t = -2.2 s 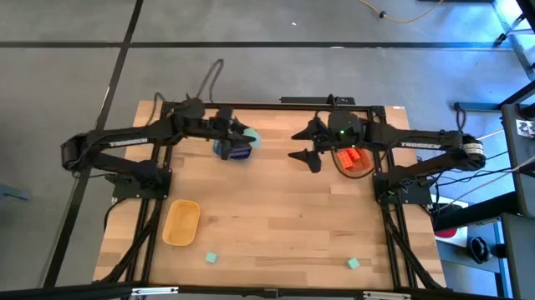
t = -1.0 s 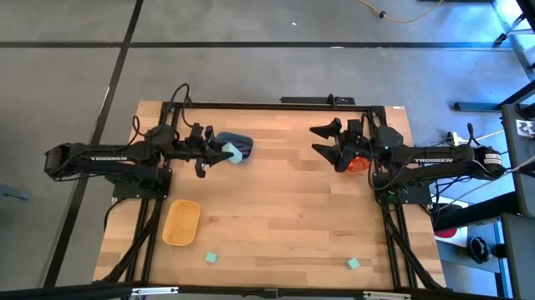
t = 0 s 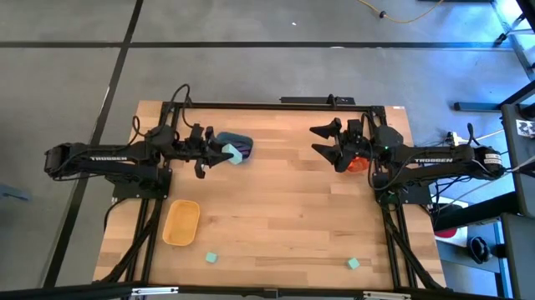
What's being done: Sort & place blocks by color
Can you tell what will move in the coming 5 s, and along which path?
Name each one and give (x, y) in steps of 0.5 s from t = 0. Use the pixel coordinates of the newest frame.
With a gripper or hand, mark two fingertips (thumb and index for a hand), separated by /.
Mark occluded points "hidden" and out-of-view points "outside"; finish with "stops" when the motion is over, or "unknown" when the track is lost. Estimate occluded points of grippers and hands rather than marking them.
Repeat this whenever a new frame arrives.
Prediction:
long teal block: (232, 154) (231, 163) (193, 196) (184, 208) hidden (181, 223) stops
robot's left gripper: (235, 149)/(234, 154) (234, 159)/(233, 164) (199, 193)/(199, 199) (187, 205)/(187, 211) (182, 218)/(185, 222) (183, 218)/(187, 222) (181, 217)/(187, 222) (181, 218)/(188, 223) (199, 162)/(201, 168) (218, 134)/(219, 143) (245, 121)/(245, 130)

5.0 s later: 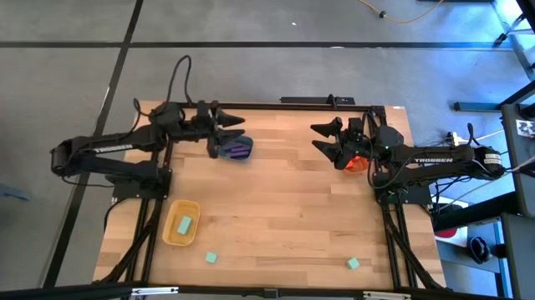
human hand: outside outside outside outside (35, 45)/(45, 58) (23, 139)/(37, 149) outside outside outside outside outside
robot's right gripper: (312, 141)/(311, 126) (312, 142)/(311, 127) (313, 142)/(311, 127) (313, 144)/(310, 129) (313, 143)/(310, 129) (314, 156)/(306, 146) (344, 230)/(352, 220) (346, 260)/(362, 254) (343, 269)/(360, 261) (349, 266)/(360, 260) (340, 250)/(343, 245)

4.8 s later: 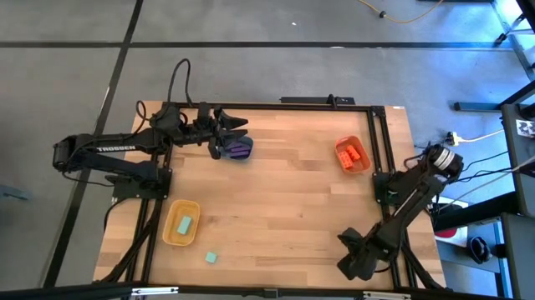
teal cube: hidden (296, 197) (292, 185) (287, 170) (282, 156) (281, 155) (278, 156) (274, 160) (271, 163) (268, 163) (255, 155)
robot's left gripper: (248, 121)/(248, 130) (248, 122)/(248, 130) (249, 133)/(248, 142) (250, 133)/(250, 142) (250, 133)/(250, 143) (259, 144)/(259, 155) (269, 150)/(270, 163) (273, 156)/(273, 169) (275, 158)/(275, 171) (275, 160)/(275, 170) (267, 157)/(267, 165)
robot's right gripper: (352, 264)/(357, 259) (307, 212)/(310, 206) (278, 163)/(277, 156) (278, 160)/(277, 154) (278, 161)/(278, 154) (278, 161)/(278, 154) (274, 157)/(274, 154) (269, 165)/(269, 162) (267, 166)/(266, 163) (267, 166)/(266, 164) (277, 160)/(274, 157)

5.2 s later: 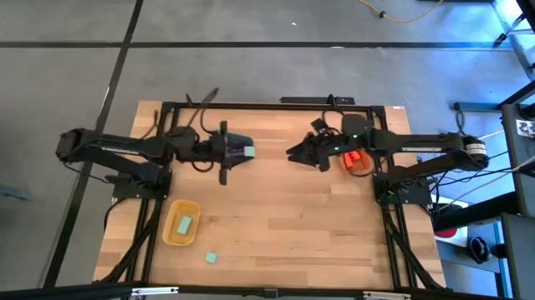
teal cube: (249, 152) (246, 152) (242, 152) (241, 152) (240, 154) (240, 157) (240, 158) (240, 159) (240, 160) (240, 161) (240, 171)
robot's left gripper: (254, 149)/(255, 156) (245, 159)/(244, 165) (245, 150)/(245, 157) (245, 149)/(245, 155) (245, 153)/(244, 160) (245, 155)/(244, 161) (245, 156)/(244, 162) (245, 156)/(244, 163) stops
robot's right gripper: (287, 159)/(286, 153) (321, 155)/(319, 144) (324, 148)/(325, 136) (320, 151)/(321, 137) stops

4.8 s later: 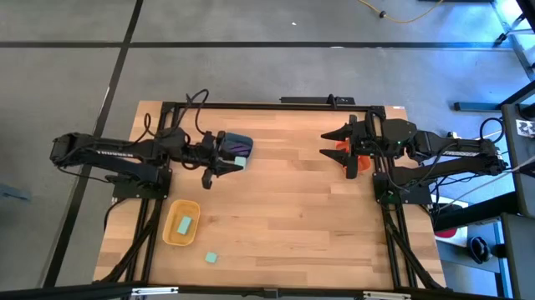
teal cube: (240, 163) (240, 183) (240, 195) hidden hidden hidden hidden hidden hidden hidden (191, 207)
robot's left gripper: (245, 160)/(243, 166) (244, 166)/(243, 173) (231, 218)/(228, 225) (196, 222)/(195, 229) (195, 209)/(194, 216) (192, 204)/(191, 211) (194, 205)/(193, 212) (193, 208)/(192, 215) (191, 208)/(190, 219) (202, 204)/(200, 217) (234, 169)/(234, 182)

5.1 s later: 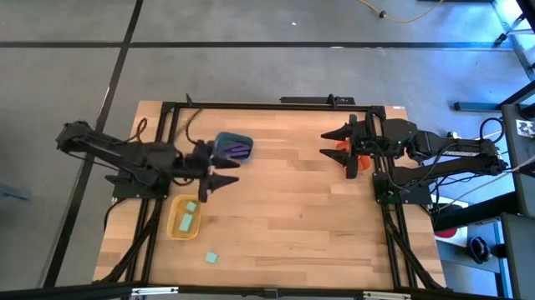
teal cube: (211, 257) (211, 257) (211, 257) (211, 257) hidden hidden hidden hidden (252, 203) (273, 168) (282, 153)
robot's left gripper: (239, 166)/(239, 178) (246, 149)/(243, 160) (247, 153)/(246, 165) (245, 189)/(242, 202) (221, 253)/(216, 266) (218, 252)/(214, 265) (216, 249)/(212, 261) (217, 251)/(215, 259) (240, 220)/(239, 227) (287, 152)/(287, 159) (283, 157)/(282, 163)

